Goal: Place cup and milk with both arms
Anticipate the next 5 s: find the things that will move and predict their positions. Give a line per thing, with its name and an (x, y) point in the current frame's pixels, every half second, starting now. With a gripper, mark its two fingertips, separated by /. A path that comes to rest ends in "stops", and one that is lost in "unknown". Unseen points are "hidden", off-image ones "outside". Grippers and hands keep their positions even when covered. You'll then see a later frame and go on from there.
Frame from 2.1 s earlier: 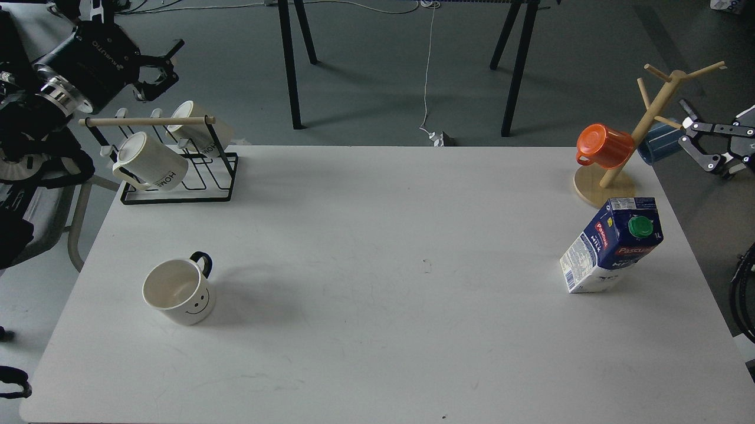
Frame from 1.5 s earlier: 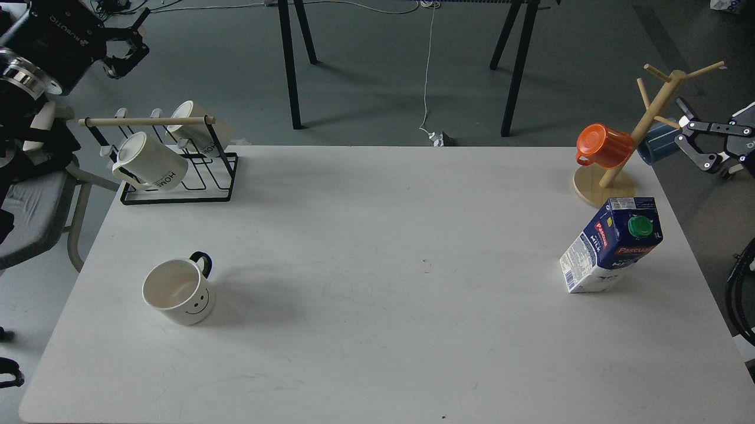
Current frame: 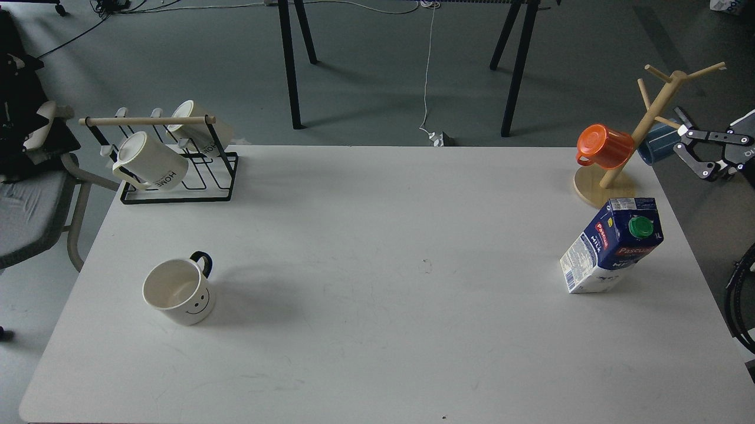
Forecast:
white smiley mug with black handle: (179, 290) (179, 290) (179, 290) (179, 290) (179, 290) (179, 290) (179, 290) (180, 290) (182, 291) (185, 259) (256, 253)
robot's left gripper: (30, 67)/(37, 121) (135, 113)/(103, 138) (140, 138)/(112, 153) (157, 258)/(119, 251) (154, 275)/(115, 269) (169, 273)/(131, 269) (179, 273)/(142, 270) (178, 292)/(158, 288) (167, 288)/(166, 288) (166, 258)/(166, 258) (304, 170)/(304, 170)
robot's right gripper: (752, 56)/(680, 107) outside/(684, 112) (747, 70)/(677, 117) (746, 72)/(676, 119) (751, 76)/(681, 122) (753, 76)/(682, 122) outside/(686, 120) outside/(689, 120) outside/(693, 121) outside/(692, 121) outside/(712, 115)

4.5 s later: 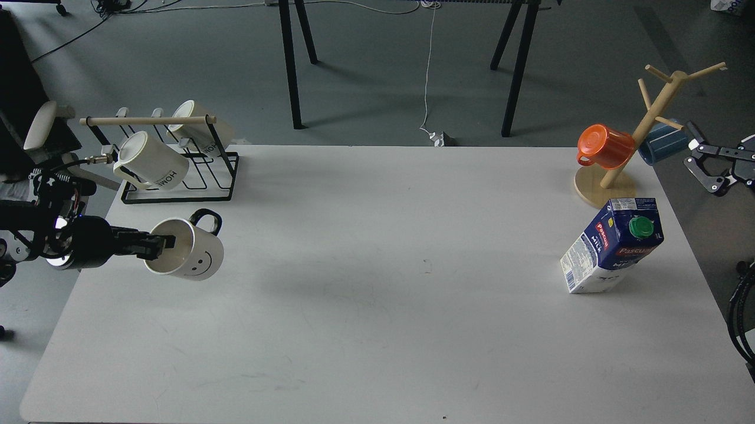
white smiley mug with black handle: (185, 247) (263, 253) (342, 259) (399, 270) (396, 287) stops
robot's left gripper: (168, 242)/(168, 242) (317, 177)/(317, 177) (381, 241)/(381, 241) (390, 256)/(388, 254) (387, 265)/(381, 260) (392, 270)/(368, 250) (352, 195)/(324, 189) (182, 13)/(187, 56) (185, 65)/(192, 107) (193, 75)/(200, 116) (196, 85)/(202, 125)
robot's right gripper: outside/(692, 122) outside/(717, 109) outside outside outside outside outside/(754, 61) outside outside (737, 303)/(679, 312) (661, 301)/(612, 317)

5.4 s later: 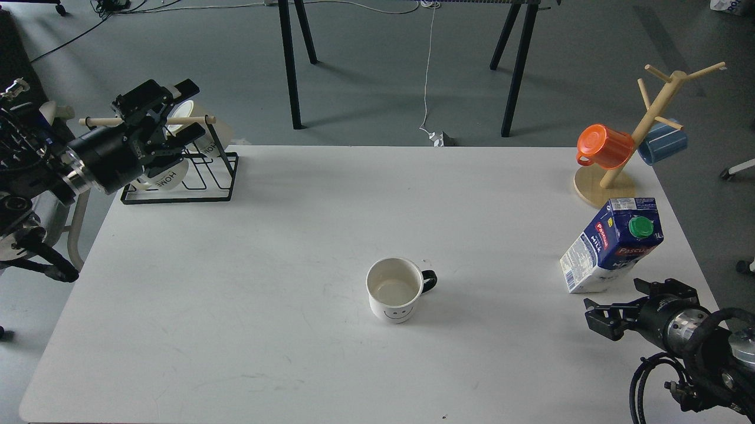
blue and white milk carton: (611, 245) (611, 244) (610, 242) (610, 241) (610, 241) (610, 239) (603, 236) (572, 235) (517, 249) (484, 259) (470, 269)
robot's left gripper: (196, 90)/(202, 130) (202, 92)/(208, 132) (201, 94)/(207, 134) (200, 97)/(206, 136) (201, 97)/(206, 137) (199, 99)/(204, 139) (197, 101)/(202, 140) (204, 106)/(209, 145) (209, 112)/(213, 151) stops
robot's right gripper: (636, 285)/(590, 303) (635, 268)/(588, 287) (637, 265)/(590, 285) (642, 259)/(595, 278) (641, 247)/(594, 267) (630, 244)/(600, 257) (626, 243)/(599, 254) (590, 236)/(566, 252) (529, 251)/(506, 271) (503, 261)/(478, 277) (489, 272)/(460, 289)

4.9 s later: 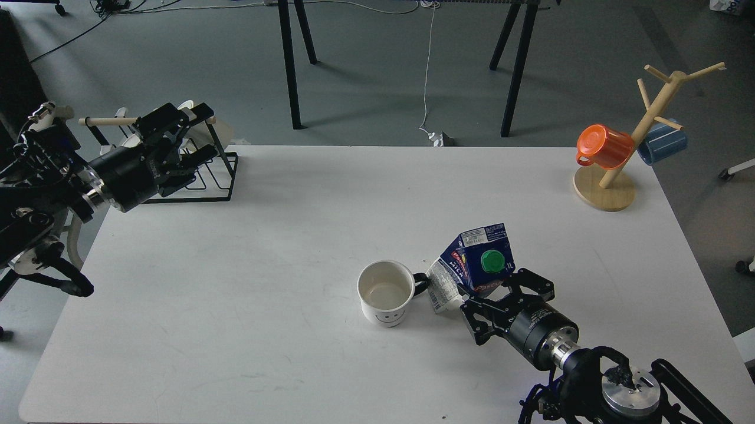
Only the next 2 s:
blue and white milk carton: (471, 269) (470, 271) (461, 262) stops
robot's left gripper: (211, 113)/(214, 151) (210, 112)/(214, 151) (211, 113)/(214, 151) (209, 112)/(213, 151) (196, 101)/(205, 142)
robot's right gripper: (488, 271)/(462, 287) (497, 280)/(458, 304) (500, 282)/(458, 307) (544, 308)/(500, 334) (682, 203)/(625, 239)

